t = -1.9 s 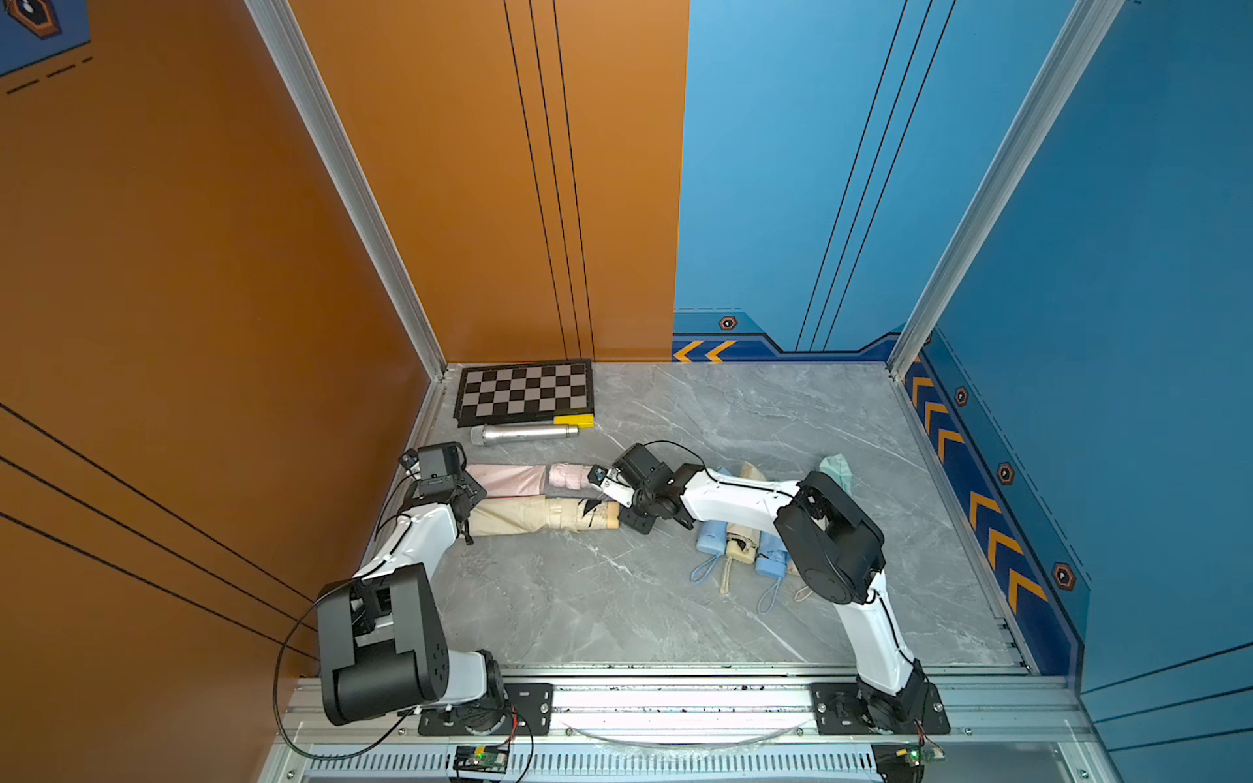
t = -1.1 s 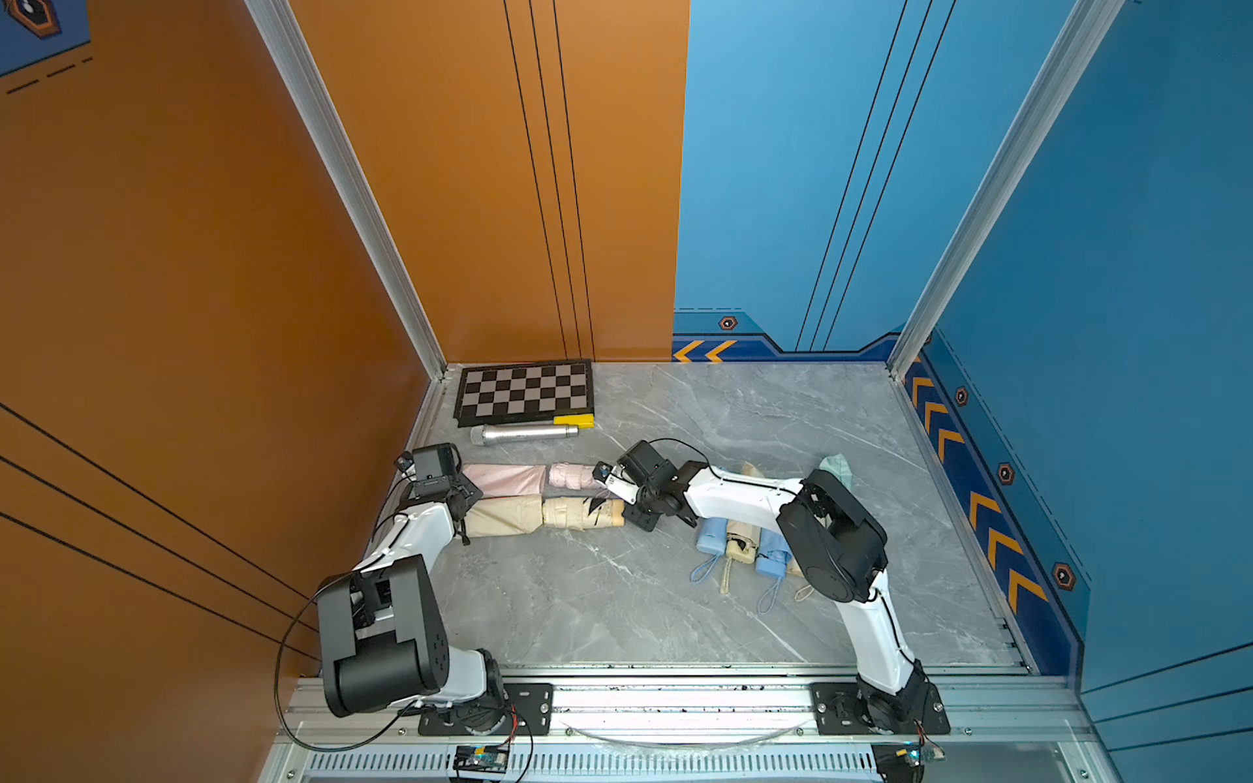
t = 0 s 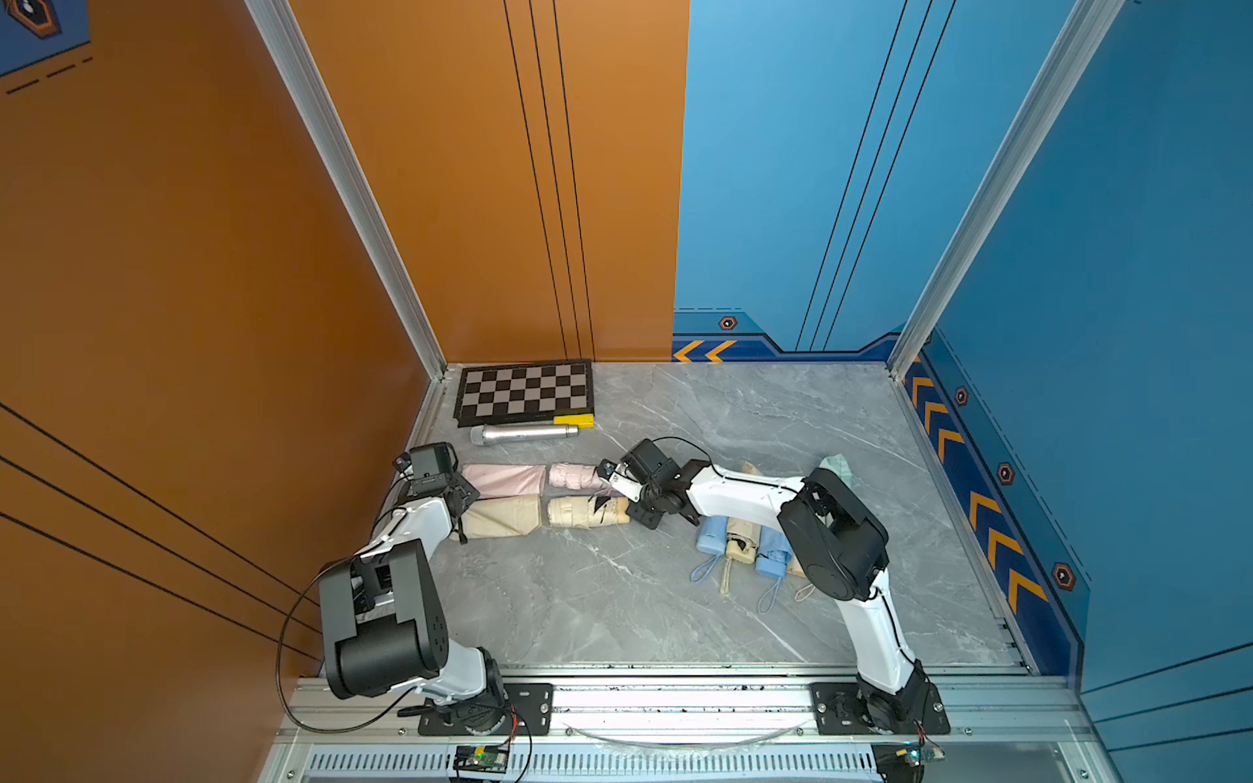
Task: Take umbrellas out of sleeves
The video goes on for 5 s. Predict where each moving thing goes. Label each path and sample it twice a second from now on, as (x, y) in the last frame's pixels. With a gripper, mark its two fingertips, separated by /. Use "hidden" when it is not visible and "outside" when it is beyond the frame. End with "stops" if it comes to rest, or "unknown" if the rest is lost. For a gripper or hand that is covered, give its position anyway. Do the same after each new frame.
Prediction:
robot's left gripper: (451, 501)/(451, 500) (448, 501)/(448, 500) (445, 501)/(445, 500) (442, 501)/(443, 500) (442, 501)/(442, 501) (431, 506)/(453, 483) (459, 492)/(497, 462) (537, 489)/(584, 479) (566, 489)/(612, 494) (561, 489)/(606, 497) (567, 495)/(611, 505)
robot's right gripper: (637, 502)/(637, 501) (637, 502)/(637, 501) (637, 502)/(637, 501) (637, 502)/(637, 501) (635, 504)/(638, 499) (630, 497)/(645, 472) (629, 492)/(655, 449) (659, 466)/(700, 435) (712, 459)/(761, 461) (736, 481)/(773, 490) (734, 489)/(764, 502)

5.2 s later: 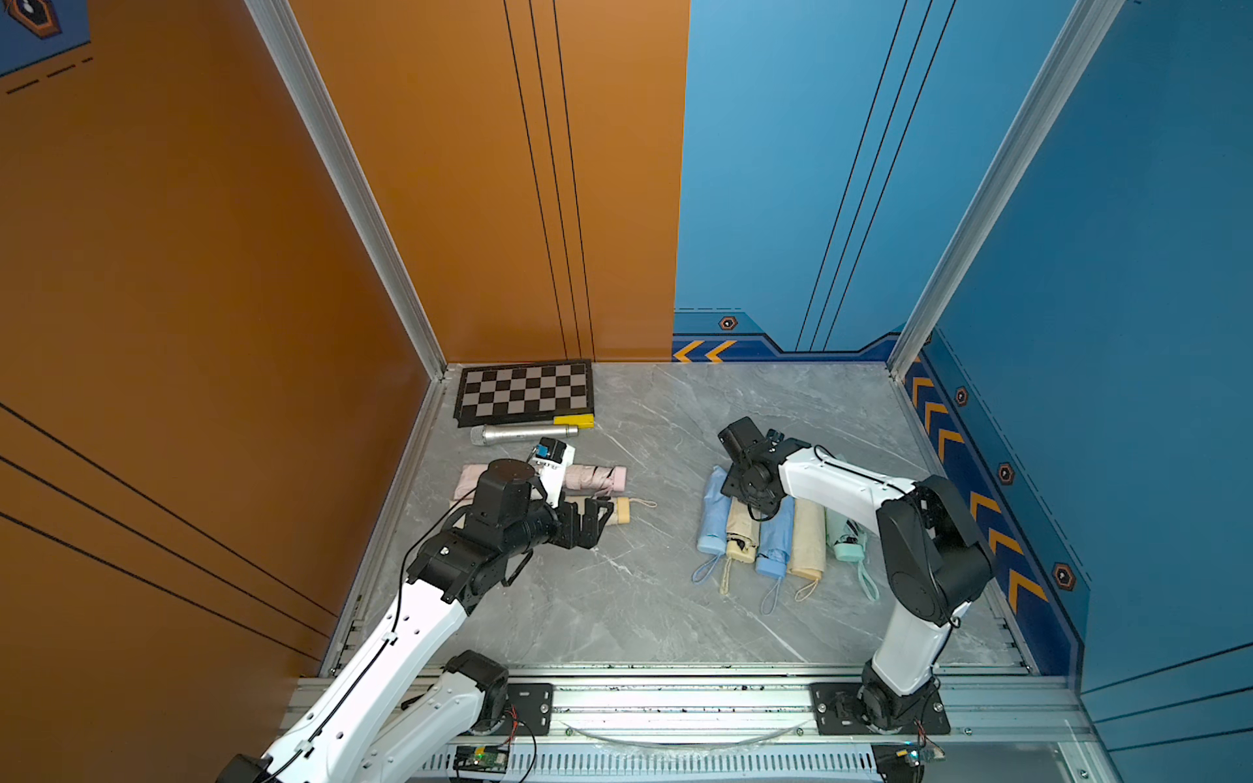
second beige folded umbrella: (744, 517) (745, 517) (746, 517) (753, 508) (688, 509) (645, 539) (616, 570) stops
second beige umbrella sleeve: (746, 507) (747, 507) (748, 507) (755, 499) (683, 502) (637, 534) (608, 568) stops
robot's left gripper: (567, 497)/(612, 508) (567, 500)/(612, 510) (560, 496)/(606, 505) (542, 491)/(587, 484) (530, 487)/(569, 468) (507, 491)/(539, 461) (494, 496)/(522, 466) (505, 505)/(532, 477) (546, 549)/(580, 534) (555, 576)/(579, 572) (573, 569)/(573, 569)
robot's right gripper: (733, 489)/(760, 501) (742, 497)/(765, 509) (747, 500)/(765, 510) (755, 485)/(772, 494) (669, 484)/(686, 474) (616, 556)/(624, 538) (594, 579)/(597, 555) (589, 581)/(602, 530) (636, 549)/(663, 504) (653, 555)/(683, 514) (656, 567)/(685, 524)

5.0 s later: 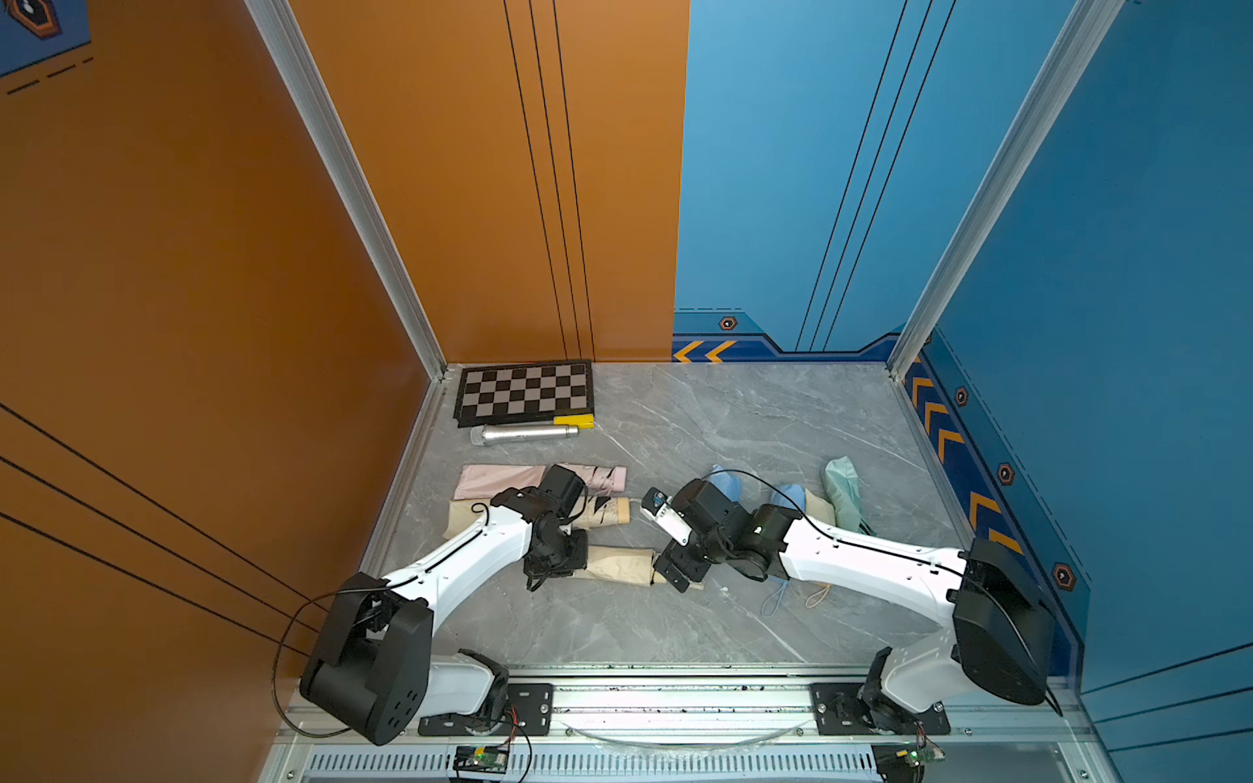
second beige folded umbrella: (619, 566) (619, 564) (615, 564) (607, 564) (586, 560) (571, 555) stops
second beige umbrella sleeve: (609, 566) (609, 562) (605, 562) (597, 562) (576, 558) (560, 554) (555, 554) (551, 554) (548, 554) stops
robot's left gripper: (573, 569)/(573, 569) (565, 565)/(565, 565) (561, 568)/(562, 567) (555, 570)/(555, 570) (531, 567)/(532, 567) (515, 562)/(516, 561) (511, 560)/(512, 559) (505, 559)/(506, 559) stops
robot's right gripper: (656, 567)/(685, 524) (662, 581)/(682, 548) (664, 595)/(680, 562) (646, 583)/(657, 557) (624, 575)/(634, 549) (607, 569)/(617, 543) stops

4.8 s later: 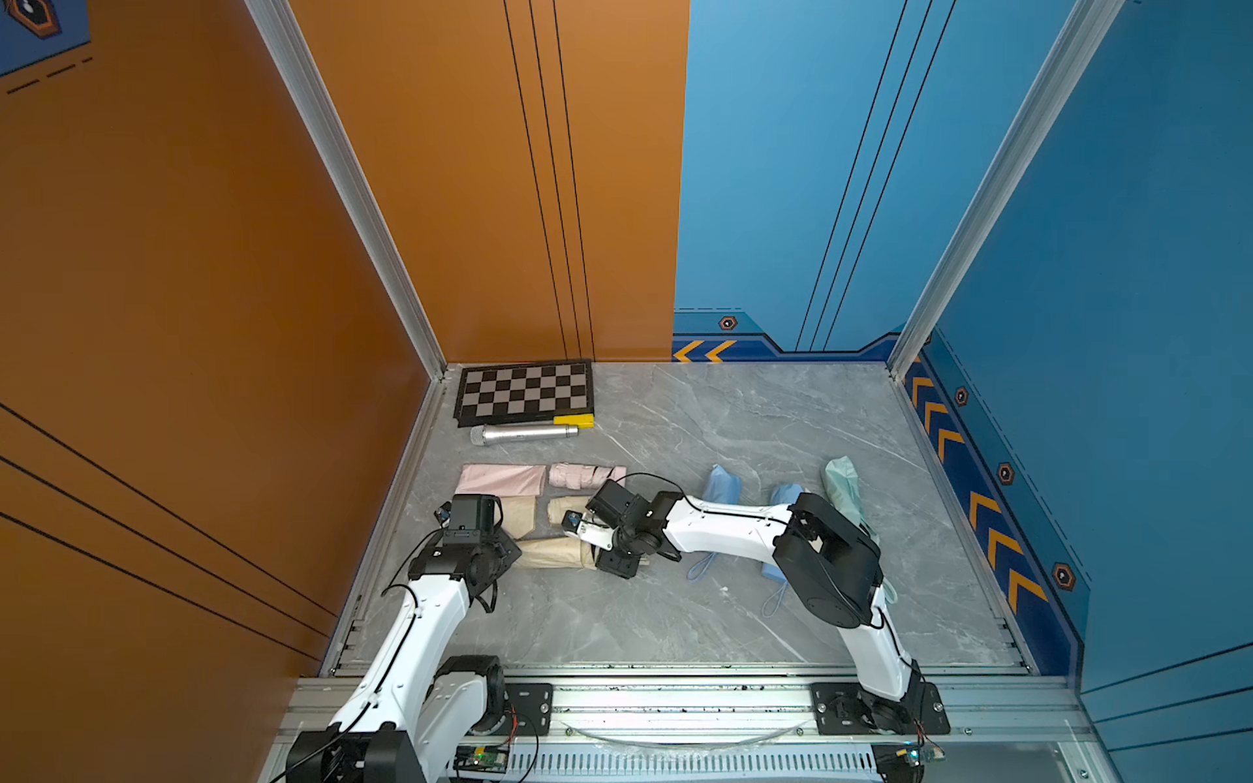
second beige umbrella sleeve: (542, 554) (538, 554) (533, 554) (528, 556) (524, 556) (520, 556) (516, 556) (509, 556) stops
robot's left gripper: (497, 558)/(498, 557) (494, 558)/(494, 558) (488, 557)/(489, 557) (484, 558)/(484, 558) (479, 559)/(480, 558) (476, 561)/(476, 560) (472, 562)/(473, 561) (465, 563)/(466, 562) stops

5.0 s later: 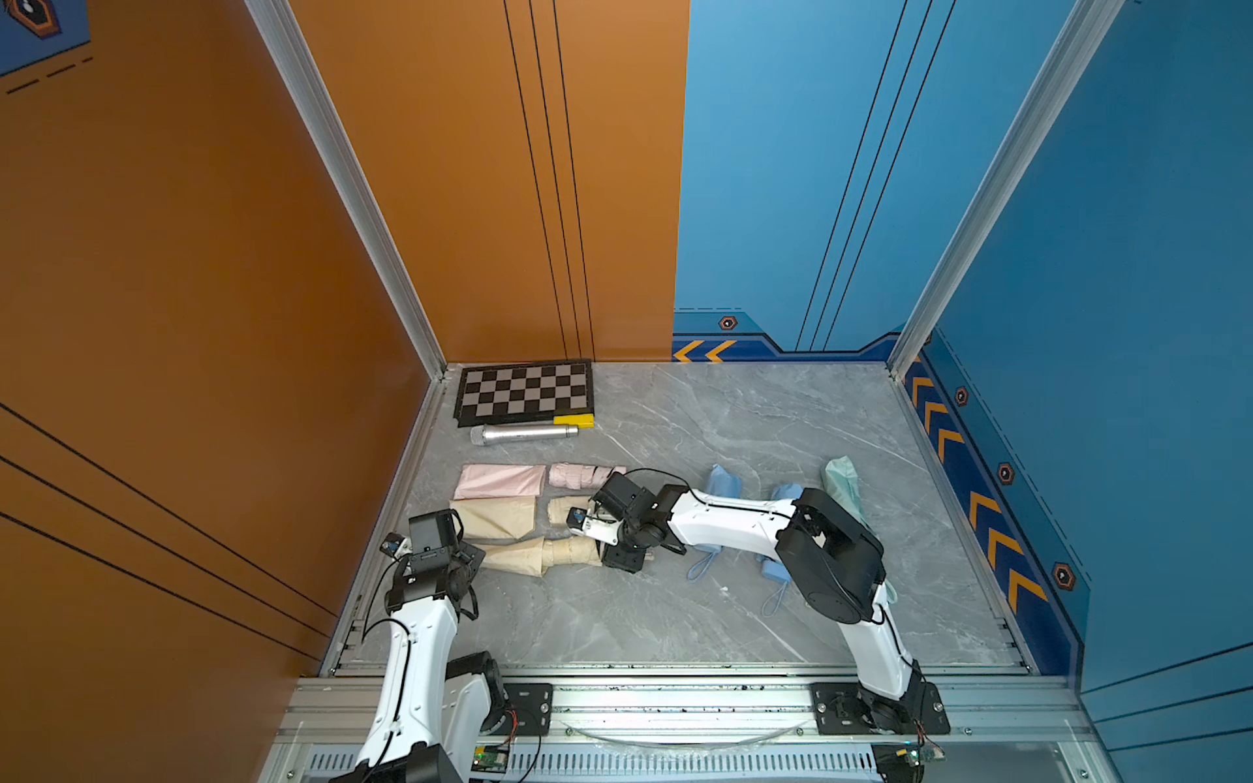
robot's left gripper: (459, 567)/(459, 566) (456, 567)/(456, 566) (455, 566)/(455, 565) (452, 566)/(452, 565) (448, 565)/(448, 564) (445, 566)/(446, 565) (444, 568)/(444, 567) (442, 569)/(442, 567) (430, 581)/(442, 550) (420, 540)/(451, 493) (496, 500)/(542, 477)
robot's right gripper: (610, 563)/(617, 536) (611, 562)/(618, 536) (613, 560)/(621, 534) (619, 557)/(626, 532) (623, 557)/(630, 531) (626, 555)/(633, 529) (626, 554)/(634, 529) (627, 554)/(634, 529) (627, 561)/(640, 518) (619, 512)/(648, 467) (691, 461)/(741, 449)

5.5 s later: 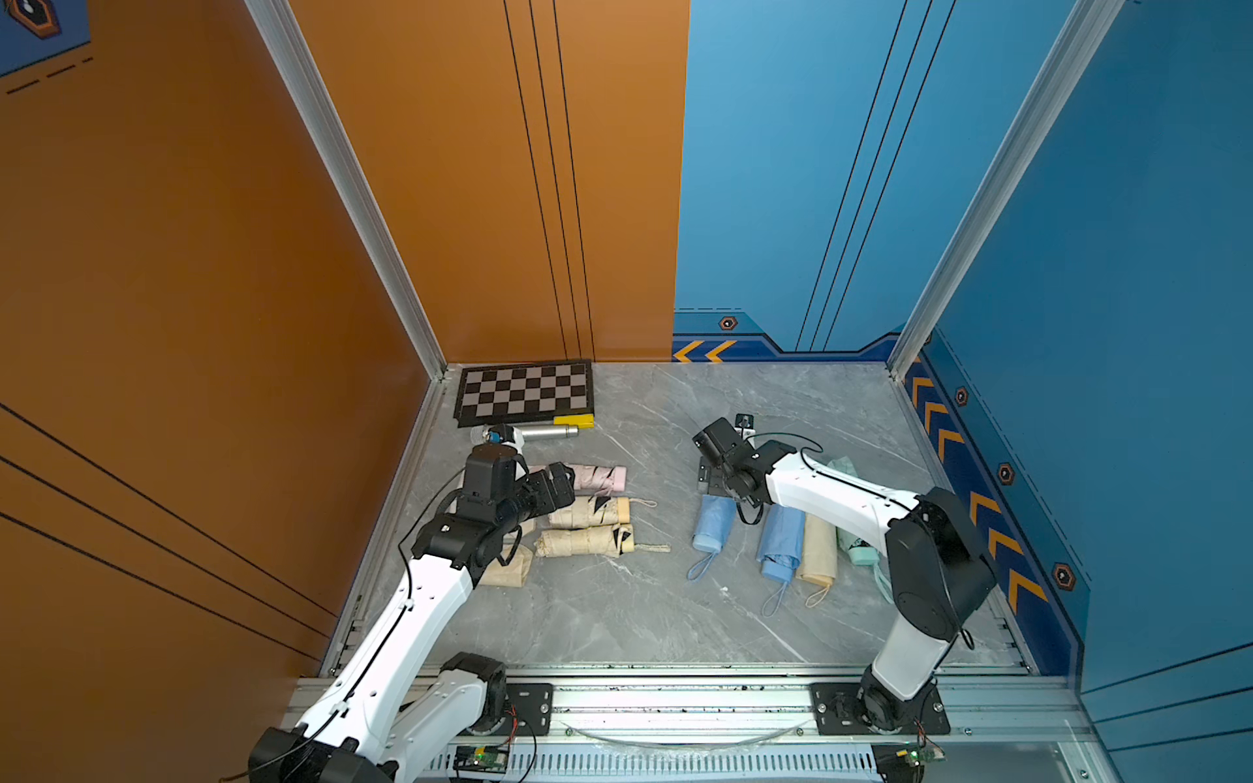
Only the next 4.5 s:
light blue sleeved umbrella: (717, 511) (715, 511) (713, 511) (703, 509) (679, 505) (652, 579) (630, 607) (621, 605) stops
robot's left gripper: (528, 487)/(574, 474) (533, 488)/(578, 475) (535, 493)/(578, 478) (537, 493)/(579, 477) (531, 492)/(567, 473) (528, 504)/(556, 484) (540, 522)/(565, 502) (550, 535)/(576, 517) (568, 581)/(592, 573) (567, 610)/(584, 607)
robot's right gripper: (711, 476)/(759, 482) (709, 492)/(751, 499) (706, 500)/(740, 506) (703, 503)/(725, 503) (663, 507)/(678, 492) (642, 587)/(642, 561) (623, 617)/(618, 591) (610, 622)/(604, 575) (631, 600)/(636, 548) (656, 597)/(664, 547)

